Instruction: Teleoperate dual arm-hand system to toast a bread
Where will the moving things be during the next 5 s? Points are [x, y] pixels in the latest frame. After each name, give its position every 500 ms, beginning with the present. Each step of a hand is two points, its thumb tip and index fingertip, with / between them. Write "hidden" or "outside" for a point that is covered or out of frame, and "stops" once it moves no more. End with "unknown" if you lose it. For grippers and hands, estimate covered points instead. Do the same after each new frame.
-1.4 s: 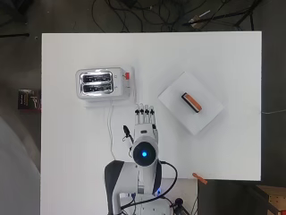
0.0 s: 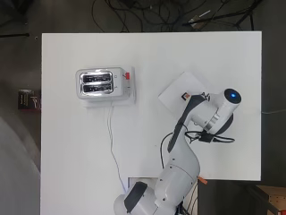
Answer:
slice of bread with orange-brown crust: [193, 102] [188, 102] [169, 94] [120, 77] [108, 76] [95, 76] [86, 76] [91, 77] [96, 78] stops
five-fingered robot hand: [189, 112]/[198, 99] [191, 108]/[195, 101] [175, 98]/[174, 89] [129, 81]/[129, 72] [116, 80]/[117, 71] [104, 78]/[104, 70] [98, 78]/[99, 69] [115, 78]/[122, 63] [128, 79]/[140, 60] [121, 73]/[132, 54] [125, 90]/[128, 73]

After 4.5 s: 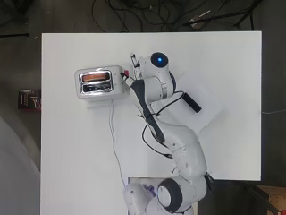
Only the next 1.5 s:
five-fingered robot hand: [121, 73]/[132, 54] [125, 90]/[128, 73] stops

